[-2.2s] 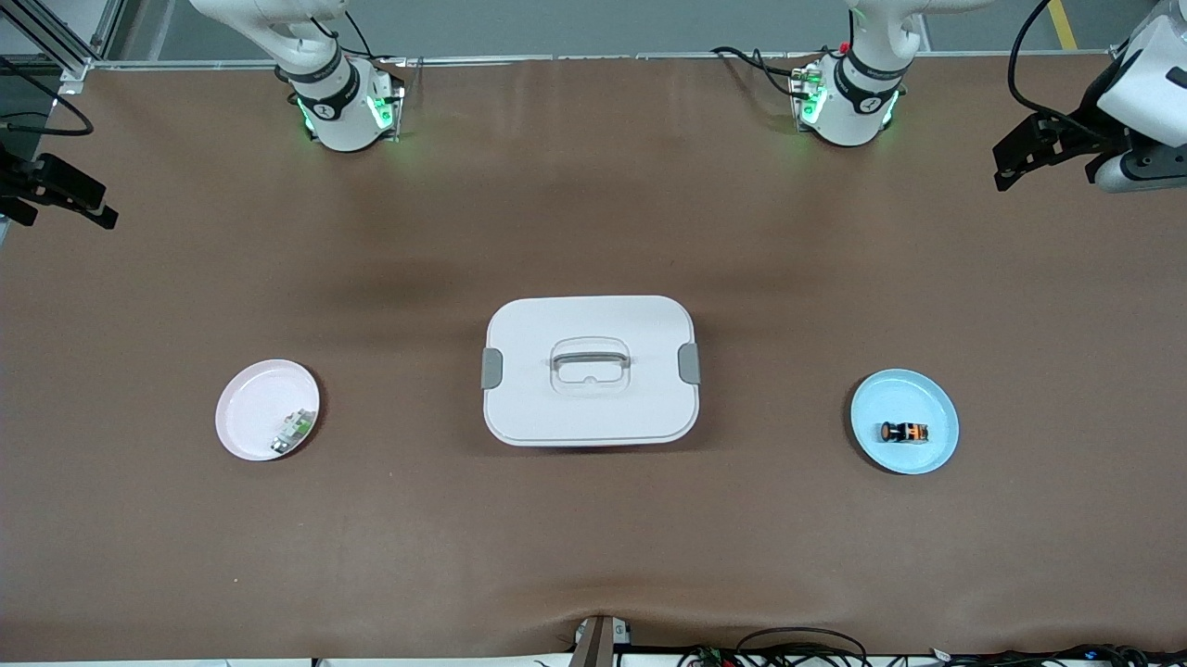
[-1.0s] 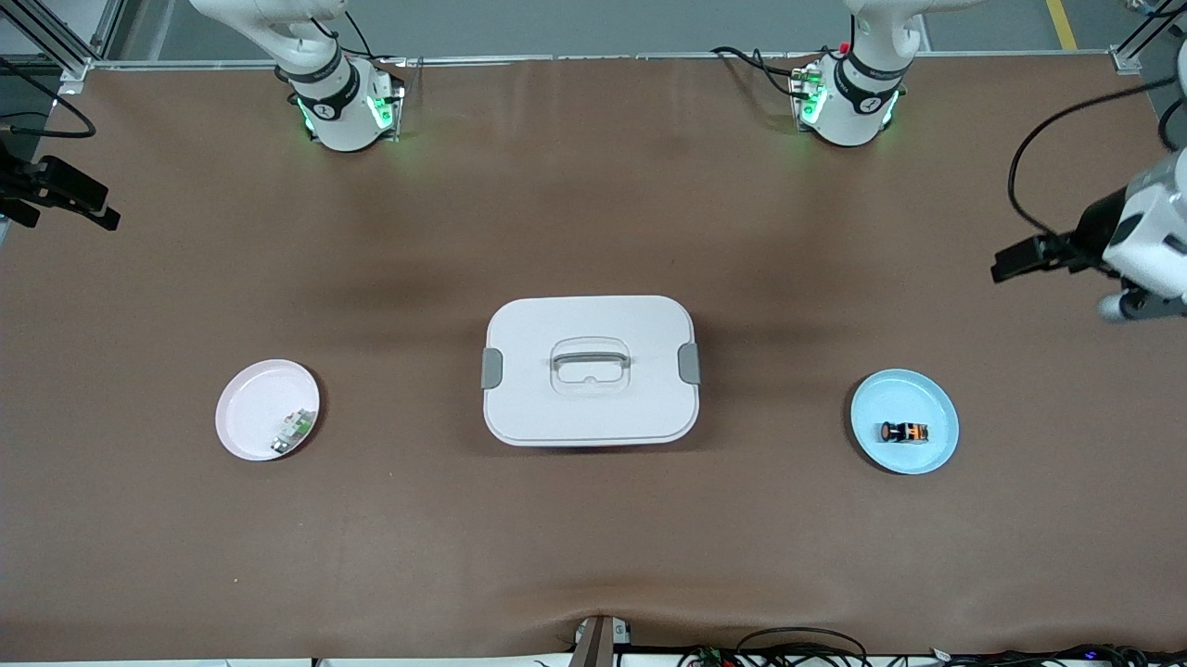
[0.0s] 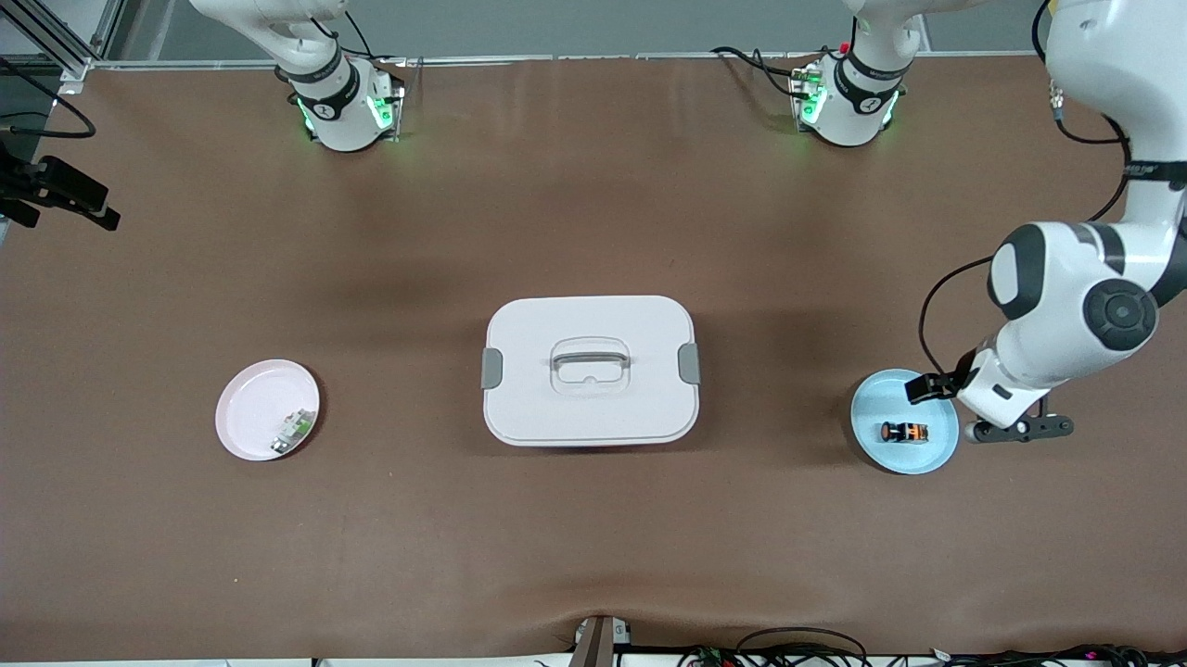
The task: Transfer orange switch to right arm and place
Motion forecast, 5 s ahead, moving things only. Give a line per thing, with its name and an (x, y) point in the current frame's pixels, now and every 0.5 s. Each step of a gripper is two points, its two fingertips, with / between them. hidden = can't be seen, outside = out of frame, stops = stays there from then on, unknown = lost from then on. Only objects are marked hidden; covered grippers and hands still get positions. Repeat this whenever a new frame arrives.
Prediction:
orange and black switch: (903, 432) (903, 432) (903, 432) (903, 432) (903, 432) (903, 432) (903, 433) (894, 432) (867, 423) (839, 413) (783, 387)
robot's left gripper: (915, 399)/(970, 394) (897, 413)/(949, 411) (901, 423)/(952, 423) (894, 431)/(945, 431) (887, 432)/(937, 433) (883, 433)/(932, 434) (887, 434)/(923, 435) (889, 442)/(927, 443) (890, 432)/(929, 430) (843, 419)/(878, 407) (764, 399)/(793, 373)
robot's right gripper: (40, 221)/(114, 224) (40, 221)/(115, 224) (41, 221)/(115, 224) (42, 222)/(116, 225) (43, 223)/(117, 225) (43, 223)/(117, 225) (43, 223)/(117, 225) (43, 223)/(118, 225) (45, 224)/(119, 226) (65, 233)/(137, 233) (137, 244)/(202, 235)

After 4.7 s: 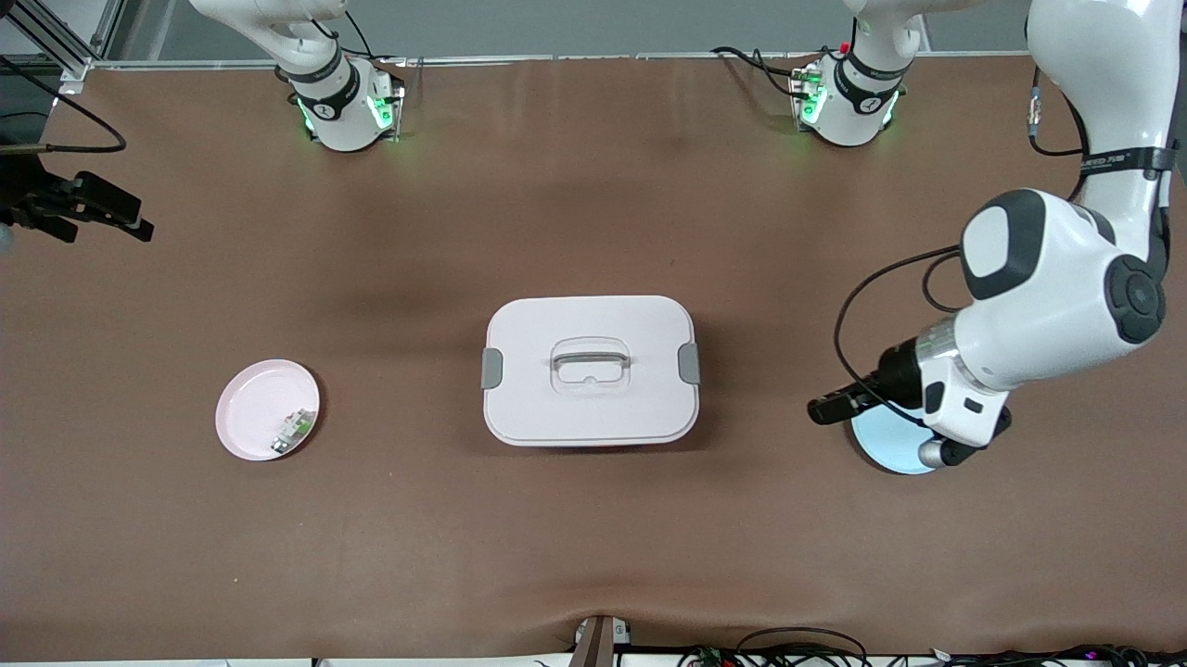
orange and black switch: (827, 409) (750, 371) (674, 331) (636, 307) (624, 294) stops
robot's left gripper: (812, 413)/(844, 394) (733, 386)/(760, 356) (661, 355)/(682, 317) (614, 328)/(634, 288) (608, 318)/(626, 275) stops
robot's right gripper: (80, 236)/(150, 235) (171, 251)/(230, 239) (247, 255)/(298, 239) (307, 278)/(348, 261) (415, 295)/(454, 278) (536, 274)/(571, 261) (597, 258)/(628, 253) (587, 272)/(613, 270) (595, 278)/(622, 274) (601, 294)/(632, 285) (602, 297)/(634, 286)

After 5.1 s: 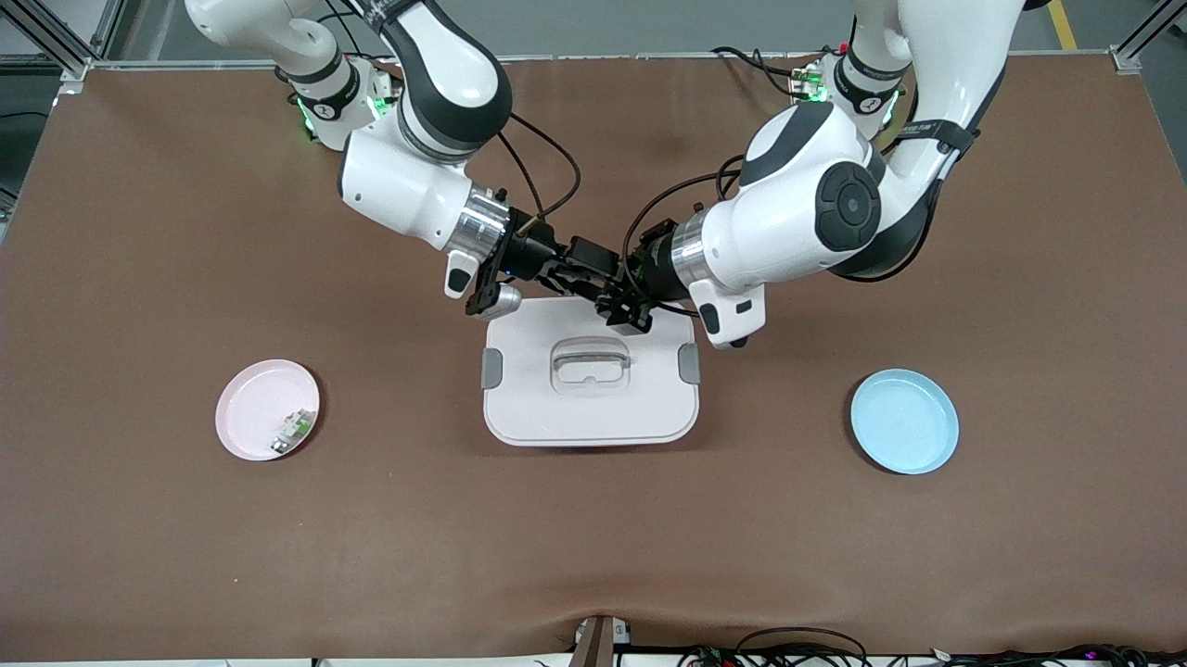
orange and black switch: (616, 289) (610, 287) (609, 286) (609, 285) (610, 283) (603, 281) (567, 277) (455, 291) (345, 316) (255, 334) (198, 348)
robot's left gripper: (603, 312)/(620, 269) (600, 309)/(617, 266) (599, 307)/(617, 264) (600, 305)/(618, 262) (602, 315)/(625, 257) (660, 326)/(680, 265) (769, 362)/(799, 307) (885, 385)/(930, 340) (976, 383)/(1033, 347) (1053, 343)/(1128, 318) (1056, 290)/(1135, 274)
robot's right gripper: (604, 296)/(637, 286) (608, 294)/(641, 284) (626, 290)/(641, 286) (627, 287)/(641, 284) (628, 280)/(642, 278) (626, 278)/(641, 275) (576, 275)/(596, 266) (448, 293)/(471, 279) (333, 324)/(354, 305) (227, 339)/(246, 317) (175, 358)/(193, 335)

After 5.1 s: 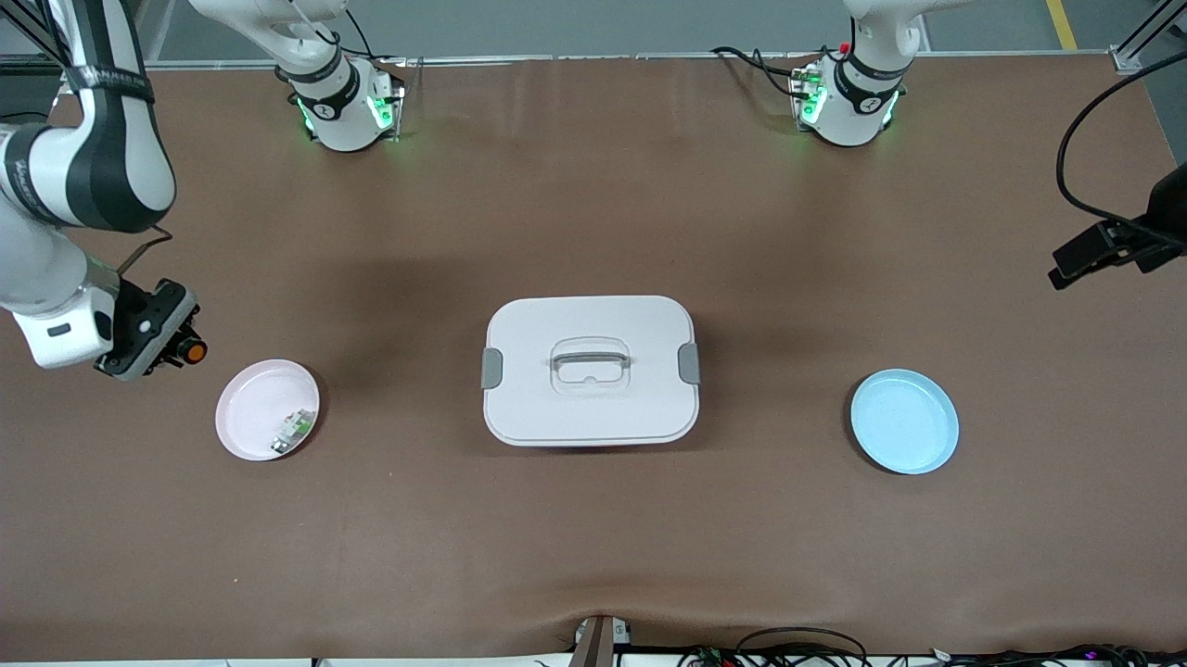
orange and black switch: (189, 350) (208, 375) (228, 395) (246, 409) (258, 416) stops
robot's left gripper: (1056, 283)/(1135, 267) (1036, 239)/(1116, 226) (1024, 231)/(1102, 219) (1012, 229)/(1091, 218) (1015, 208)/(1098, 204) (999, 195)/(1081, 192) stops
robot's right gripper: (177, 362)/(194, 339) (195, 387)/(210, 366) (217, 405)/(231, 385) (234, 419)/(247, 400) (244, 424)/(258, 405) (245, 429)/(263, 403) (234, 439)/(265, 396) (213, 423)/(249, 380) (190, 405)/(241, 377) (168, 386)/(227, 381) (135, 368)/(196, 372)

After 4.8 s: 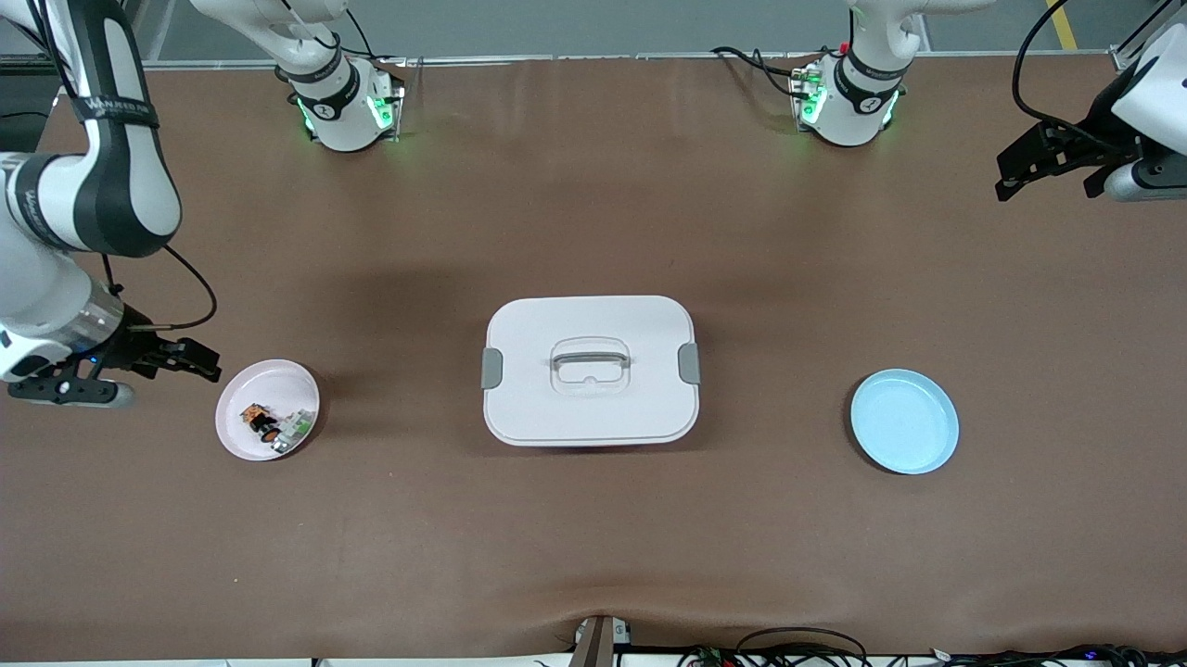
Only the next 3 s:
robot's right gripper: (154, 373)/(213, 376) (97, 369)/(162, 374) (36, 323)/(110, 328) (30, 285)/(105, 289) (33, 236)/(108, 239) (21, 211)/(99, 214) (26, 201)/(103, 203)

